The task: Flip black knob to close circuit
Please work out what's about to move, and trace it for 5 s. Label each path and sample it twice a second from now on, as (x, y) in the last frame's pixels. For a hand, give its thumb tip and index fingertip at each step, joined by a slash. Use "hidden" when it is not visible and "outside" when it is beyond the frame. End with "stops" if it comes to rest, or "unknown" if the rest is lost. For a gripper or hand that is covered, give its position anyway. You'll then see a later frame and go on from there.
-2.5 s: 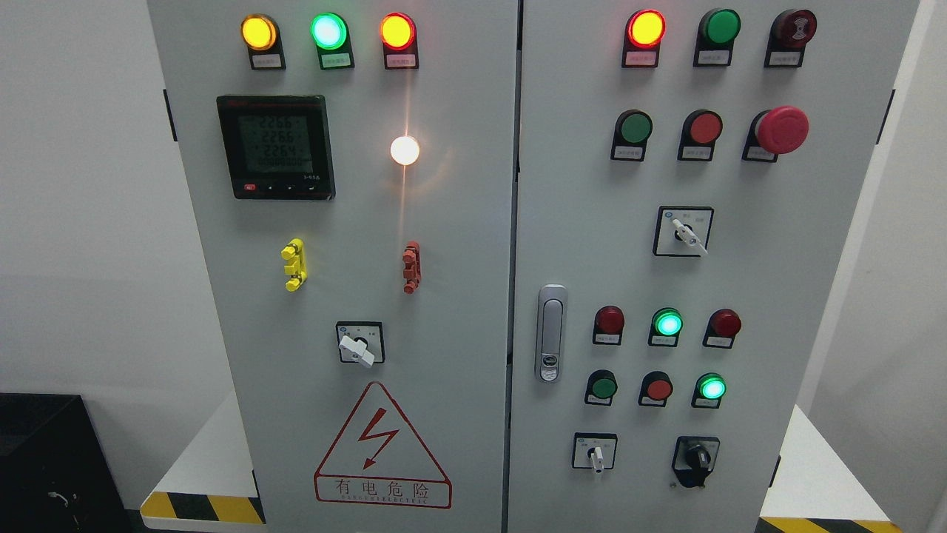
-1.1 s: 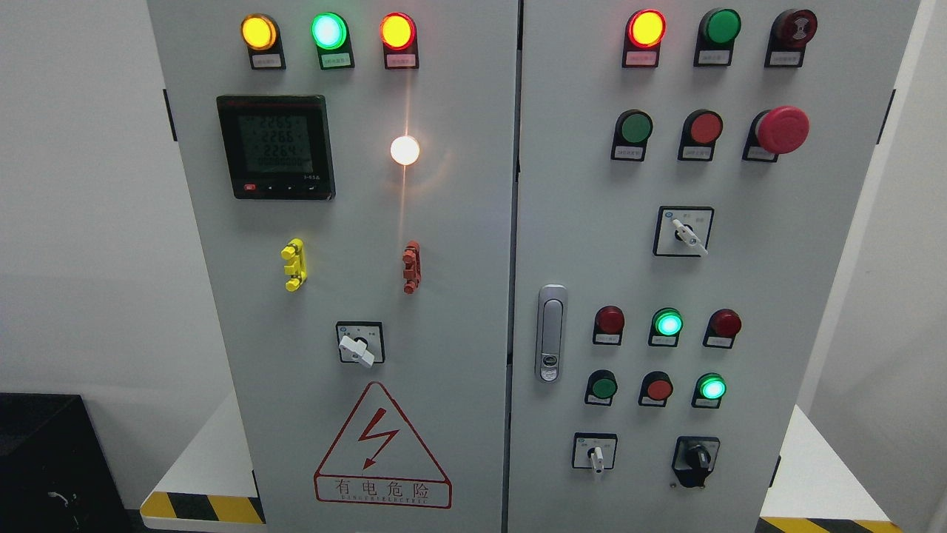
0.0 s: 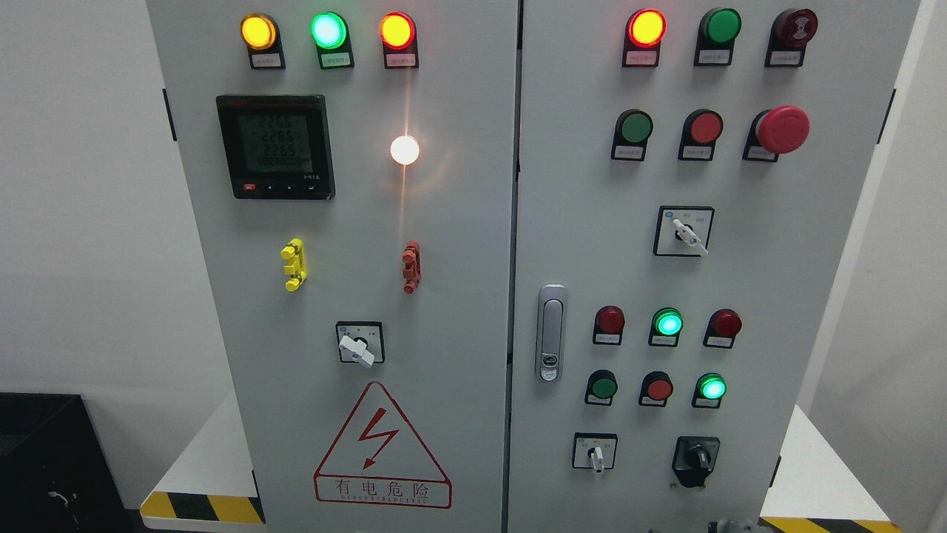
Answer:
grey robot hand: (653, 532)/(713, 526) (660, 511)/(719, 508) (667, 490)/(728, 489) (672, 481)/(732, 480) (677, 473)/(736, 472) (681, 472)/(739, 472) (682, 472)/(741, 472) (683, 473)/(743, 473) (690, 476)/(750, 476) (696, 478)/(758, 478) (700, 478)/(762, 477)

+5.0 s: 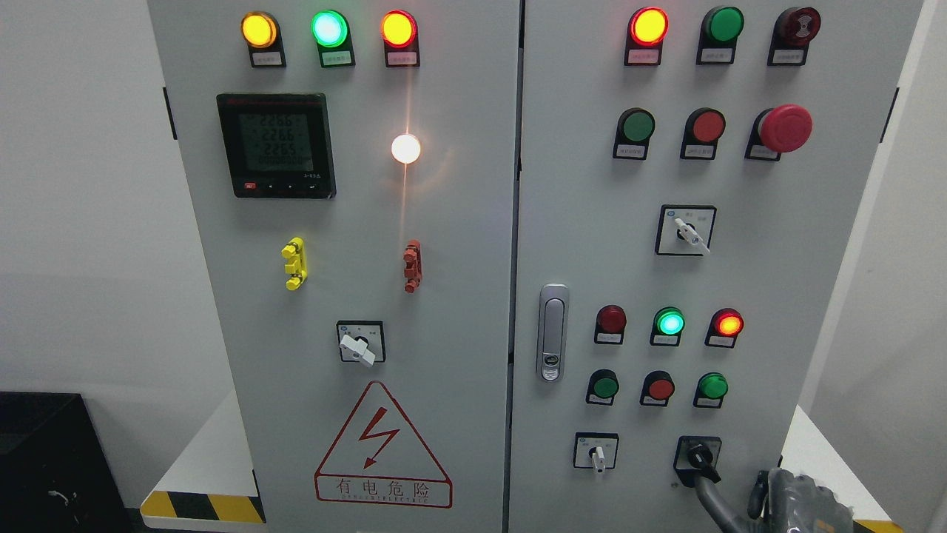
grey robot hand: (700, 478)/(762, 477) (701, 478)/(764, 477) (700, 478)/(761, 477) (694, 478)/(752, 482) (684, 481)/(736, 497) (676, 492)/(720, 517) (671, 510)/(715, 525) (667, 529)/(717, 525) (678, 532)/(726, 517) (679, 532)/(721, 520) (680, 532)/(717, 522)

